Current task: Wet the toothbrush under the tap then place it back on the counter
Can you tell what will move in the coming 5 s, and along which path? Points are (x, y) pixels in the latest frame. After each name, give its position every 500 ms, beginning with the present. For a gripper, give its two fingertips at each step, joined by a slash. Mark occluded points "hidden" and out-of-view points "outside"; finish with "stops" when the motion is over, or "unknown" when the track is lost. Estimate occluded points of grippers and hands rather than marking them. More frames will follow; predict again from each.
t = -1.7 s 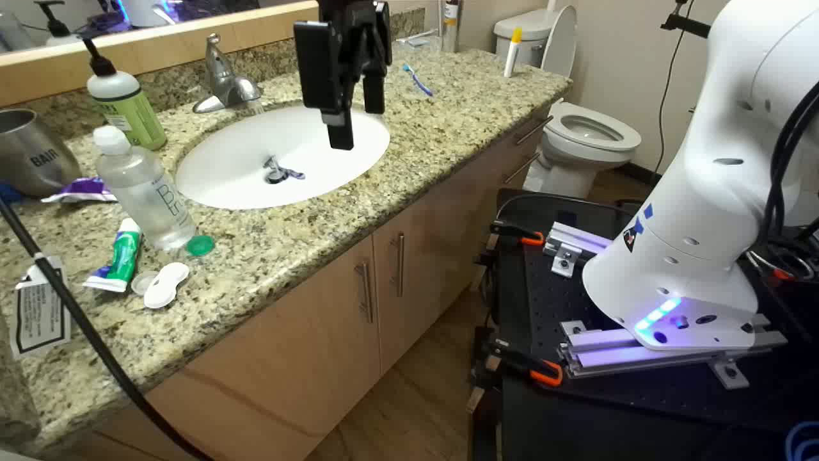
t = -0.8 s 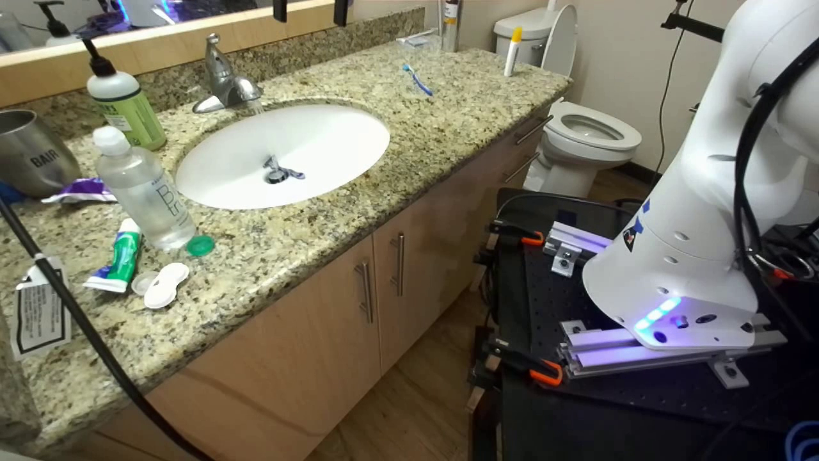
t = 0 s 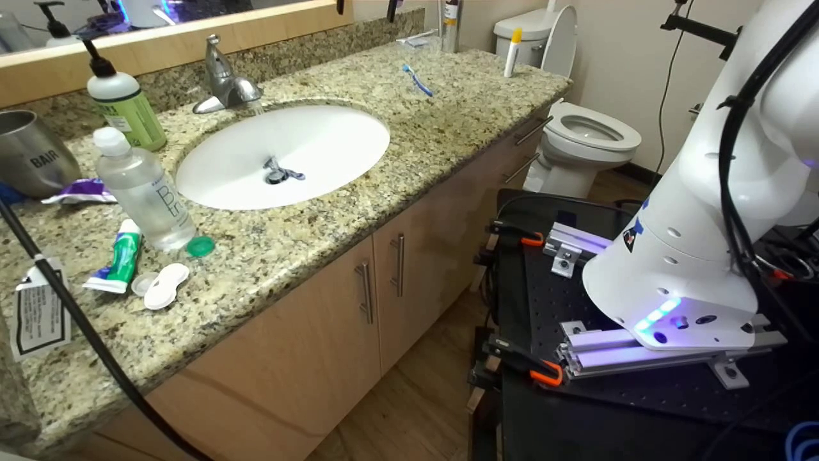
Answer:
blue toothbrush: (417, 81) (417, 81) (417, 81) (417, 81) (417, 81) (417, 81) (417, 81) (417, 81) (417, 81) (418, 79) (429, 61)
gripper: (388, 19)/(343, 12) (416, 21)/(376, 24) (435, 48)/(401, 53) (447, 53)/(415, 63) (455, 60)/(424, 71) (448, 67)/(415, 73) (444, 83)/(412, 91) (441, 86)/(410, 93) (429, 86)/(414, 89) (421, 86)/(417, 87) (425, 76)/(421, 78)

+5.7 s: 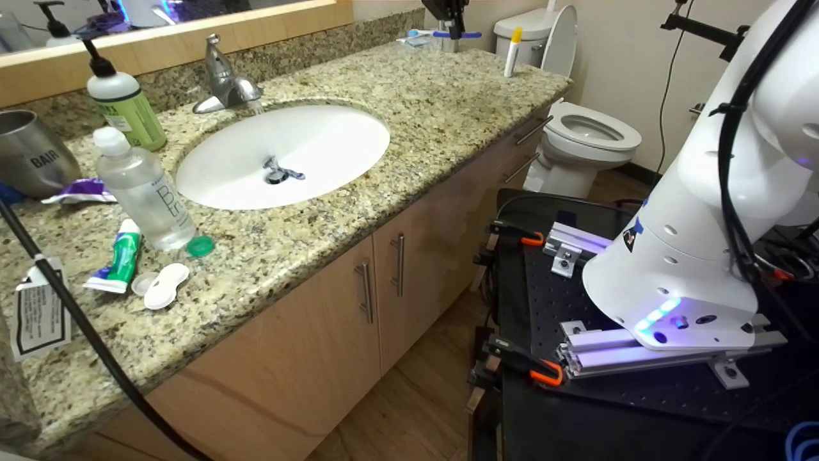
blue toothbrush: (445, 35) (442, 34) (386, 82) (376, 96) (366, 105) (351, 113) (320, 119) (312, 119) (304, 118) stops
gripper: (459, 35)/(457, 37) (458, 33)/(456, 35) (405, 78)/(405, 80) (400, 82)/(400, 85) (381, 91)/(382, 91) (370, 106)/(370, 107) (340, 118)/(339, 119) (330, 124)/(329, 125) (324, 123)/(323, 124) stops

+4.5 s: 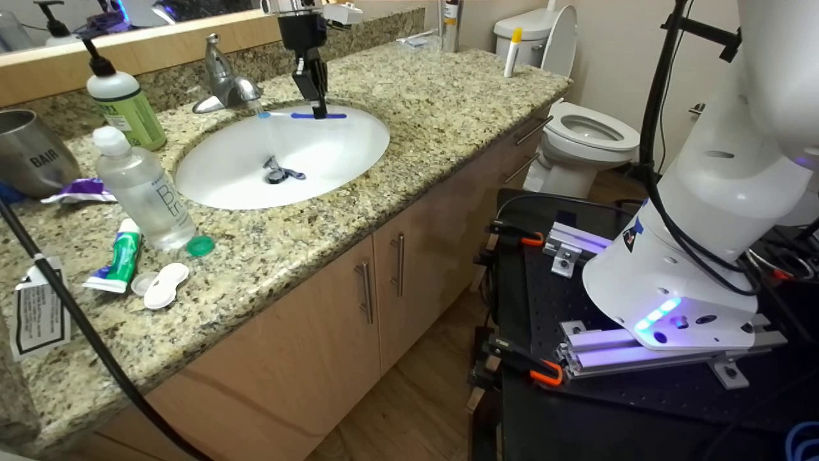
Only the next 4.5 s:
blue toothbrush: (302, 115) (304, 116) (305, 117) (309, 111) (323, 96) (339, 81) (366, 70) (391, 61) (389, 68) (388, 74)
gripper: (322, 117)/(321, 118) (324, 117)/(323, 118) (324, 117)/(323, 118) (324, 118)/(322, 119) (323, 117)/(322, 119) (358, 71)/(357, 73) (384, 56)/(382, 58) (404, 66)/(401, 66) (407, 82)/(404, 82) (400, 68)/(389, 72)

